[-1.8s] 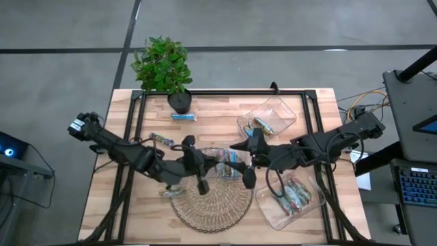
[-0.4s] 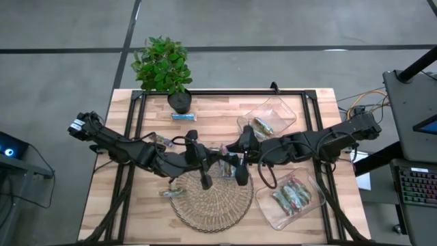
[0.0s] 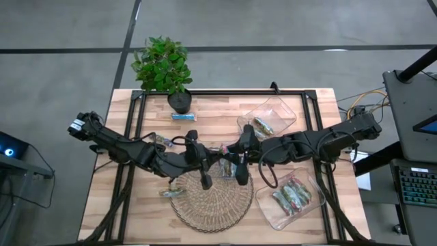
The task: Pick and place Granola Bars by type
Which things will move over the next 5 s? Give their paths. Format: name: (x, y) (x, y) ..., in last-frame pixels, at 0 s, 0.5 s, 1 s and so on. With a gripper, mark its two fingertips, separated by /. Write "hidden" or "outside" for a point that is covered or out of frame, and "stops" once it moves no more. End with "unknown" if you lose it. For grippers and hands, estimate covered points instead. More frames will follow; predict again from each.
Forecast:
green granola bar: (223, 153) (223, 152) (226, 151) (252, 160) (276, 187) (270, 197) stops
robot's left gripper: (224, 152)/(224, 152) (223, 151)/(224, 153) (220, 148)/(224, 158) (211, 147)/(214, 159) (206, 147)/(209, 158) (205, 148)/(207, 160) stops
robot's right gripper: (219, 154)/(220, 150) (220, 152)/(220, 150) (223, 151)/(224, 149) (248, 162)/(249, 161) (276, 191)/(276, 191) (278, 196)/(278, 195) (274, 198)/(274, 198) (271, 202)/(272, 201) (270, 199)/(270, 199) (268, 198)/(270, 196) (265, 198)/(270, 194)

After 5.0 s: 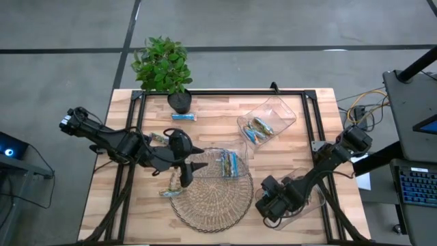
robot's left gripper: (204, 151)/(207, 161) (203, 151)/(206, 161) (203, 151)/(207, 161) (203, 151)/(207, 161) (203, 152)/(208, 159) (182, 141)/(187, 150) (165, 129)/(169, 138) (164, 135)/(164, 144) (169, 134)/(166, 142) (170, 136)/(166, 144) (168, 139)/(165, 146)
robot's right gripper: (265, 198)/(270, 194) (266, 193)/(272, 189) (258, 177)/(262, 171) (254, 170)/(259, 165) (252, 171)/(257, 166) (248, 174)/(253, 169) (244, 173)/(248, 166) (240, 170)/(244, 163) stops

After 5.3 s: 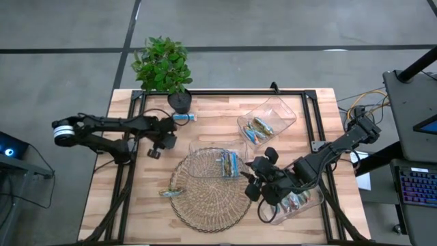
dark blue granola bar: hidden hidden (184, 115) (190, 120) (197, 126) (214, 145) (218, 153) (220, 157) (222, 161) stops
robot's left gripper: (168, 142)/(167, 143) (177, 132)/(177, 132) (189, 120)/(189, 120) (194, 123)/(194, 123) (199, 127)/(199, 127) (214, 140)/(214, 140) (218, 148)/(218, 148) (217, 148)/(217, 148) (217, 151)/(217, 151) (219, 154)/(219, 154) (219, 153)/(222, 153)
robot's right gripper: (241, 171)/(245, 164) (239, 167)/(243, 160) (237, 162)/(241, 155) (237, 158)/(242, 151) (238, 155)/(243, 148) (245, 140)/(251, 133) (252, 133)/(258, 127) stops

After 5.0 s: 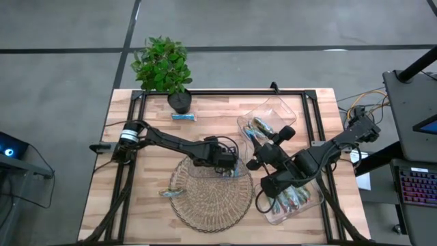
robot's left gripper: (219, 153)/(222, 153) (218, 147)/(224, 147) (217, 144)/(227, 150) (209, 136)/(214, 147) (193, 125)/(193, 137) (179, 124)/(177, 134) (178, 120)/(177, 130) (177, 110)/(178, 121) stops

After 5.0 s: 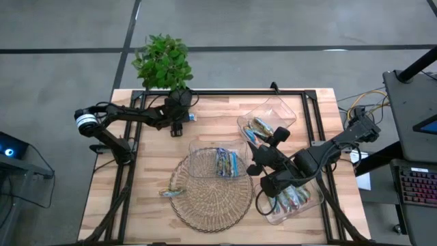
light blue granola bar: (184, 117) (184, 117) (184, 116) (182, 117) (181, 125) (185, 137) (196, 139) (208, 138) (223, 137) (229, 138) (234, 134)
robot's left gripper: (179, 110)/(181, 120) (180, 115)/(181, 117) (181, 116)/(181, 116) (178, 115)/(178, 115) (176, 126)/(176, 126) (181, 135)/(181, 135) (196, 142)/(196, 142) (207, 139)/(207, 139) (223, 137)/(223, 137) (229, 138)/(229, 138) (229, 137)/(229, 137)
robot's right gripper: (248, 140)/(253, 133) (249, 139)/(253, 134) (249, 139)/(253, 134) (249, 139)/(253, 134) (249, 140)/(253, 133) (248, 140)/(252, 134) (232, 146)/(239, 137) (226, 140)/(236, 126) (225, 139)/(235, 125) (225, 139)/(235, 125) (229, 133)/(231, 130)

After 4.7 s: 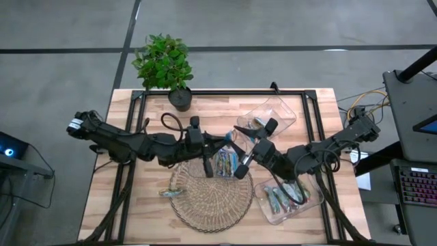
light blue granola bar: (229, 138) (237, 131) (245, 125) (255, 115) (262, 109) (269, 112) (270, 118) stops
robot's left gripper: (229, 138)/(229, 138) (228, 136)/(228, 136) (222, 119)/(226, 128) (220, 115)/(227, 129) (220, 113)/(227, 127) (220, 113)/(227, 127) (220, 113)/(227, 127) (220, 112)/(227, 126) (215, 112)/(222, 126) (200, 120)/(203, 135) (191, 155)/(190, 171)
robot's right gripper: (226, 137)/(234, 126) (230, 132)/(230, 132) (235, 127)/(235, 126) (253, 114)/(253, 114) (257, 107)/(258, 107) (262, 111)/(262, 111) (265, 113)/(265, 113) (262, 120)/(262, 119) (256, 116)/(260, 111) (240, 124)/(242, 118) (233, 150)/(233, 142)

